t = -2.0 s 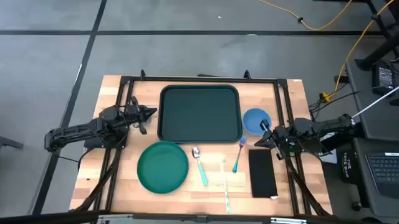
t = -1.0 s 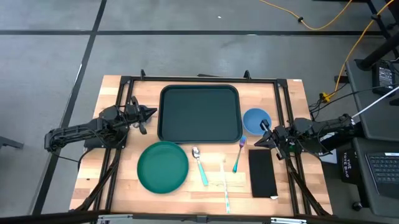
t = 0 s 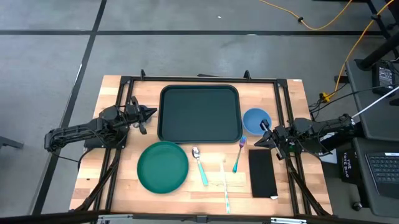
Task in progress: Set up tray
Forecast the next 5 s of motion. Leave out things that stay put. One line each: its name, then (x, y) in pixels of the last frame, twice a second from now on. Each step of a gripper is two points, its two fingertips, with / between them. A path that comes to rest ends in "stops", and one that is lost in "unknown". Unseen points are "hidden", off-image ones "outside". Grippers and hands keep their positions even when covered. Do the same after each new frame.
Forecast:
robot's right gripper: (255, 145)/(255, 145) (255, 145)/(255, 145) (255, 145)/(255, 145) (255, 145)/(255, 145) (255, 144)/(255, 144) (253, 140)/(253, 140) (252, 129)/(252, 128) (250, 122)/(250, 122) (250, 115)/(251, 115) (253, 108)/(253, 108) (253, 107)/(254, 107)

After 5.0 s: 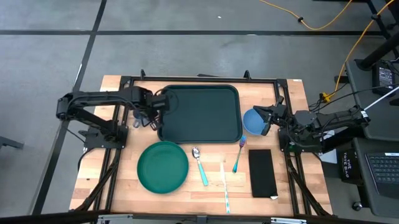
grey mug: (141, 116) (141, 116) (141, 116) (141, 116) (141, 116) (141, 116) (141, 116) (142, 111) (151, 106) (165, 104) (172, 103)
robot's left gripper: (153, 114)/(153, 115) (154, 116)/(154, 116) (143, 112)/(146, 116) (142, 113)/(146, 119) (146, 113)/(150, 118) (147, 116)/(151, 121) (148, 116)/(150, 119) (147, 117)/(147, 117) (155, 112)/(155, 112) (166, 111)/(166, 111) (171, 109)/(171, 109)

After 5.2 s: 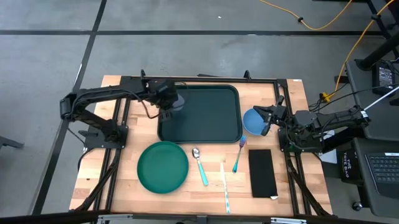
grey mug: (175, 103) (174, 97) (173, 91) (174, 91) (174, 90) (175, 89) stops
robot's left gripper: (173, 106)/(173, 106) (173, 99)/(173, 99) (175, 96)/(175, 96) (176, 95)/(176, 95) (175, 94)/(174, 94) (177, 93)/(177, 93) (177, 93)/(176, 93) (177, 93)/(177, 93) (176, 94)/(176, 94) (178, 92)/(177, 93) (178, 91)/(177, 94)

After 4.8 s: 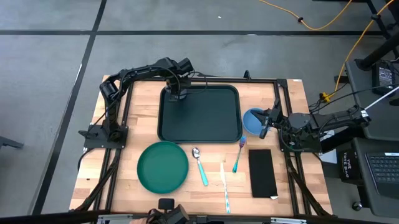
robot's left gripper: (178, 91)/(177, 94) (178, 90)/(177, 94) (177, 87)/(177, 92) (173, 87)/(173, 90) (168, 90)/(168, 90) (165, 109)/(165, 109) (171, 126)/(171, 126) (169, 154)/(169, 154) (169, 179)/(169, 179) (170, 188)/(170, 188) (170, 184)/(171, 187)
robot's right gripper: (251, 111)/(251, 111) (251, 111)/(251, 111) (251, 111)/(251, 111) (251, 111)/(251, 111) (250, 113)/(250, 112) (250, 113)/(250, 112) (250, 113)/(250, 113) (250, 114)/(250, 114) (248, 116)/(248, 115) (247, 117)/(247, 117) (246, 119)/(246, 119)

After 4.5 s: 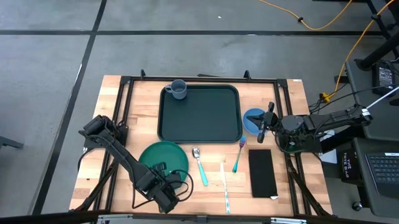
green plate: (163, 167) (163, 167) (163, 167) (163, 167) (163, 167) (163, 167) (162, 166) (162, 169) (163, 166) (164, 156) (176, 145)
robot's left gripper: (170, 188)/(170, 188) (170, 184)/(171, 187) (168, 186)/(171, 192) (169, 186)/(172, 191) (172, 187)/(174, 193) (172, 187)/(173, 192) (173, 188)/(174, 189) (170, 193)/(170, 193) (169, 190)/(169, 190) (167, 181)/(167, 181) (177, 171)/(177, 171)

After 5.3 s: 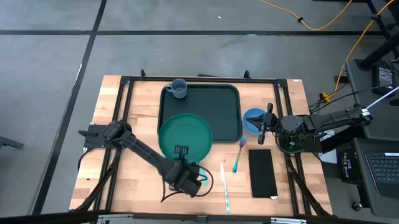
green plate: (185, 139) (190, 129) (192, 129) (192, 128) (187, 121) (186, 119) stops
robot's left gripper: (182, 164)/(182, 164) (186, 153)/(186, 153) (190, 150)/(190, 150) (188, 150)/(188, 150) (182, 143)/(182, 143) (182, 139)/(182, 139) (183, 139)/(183, 140) (183, 139)/(182, 141) (184, 136)/(184, 140) (177, 142)/(177, 143) (175, 134)/(175, 134)

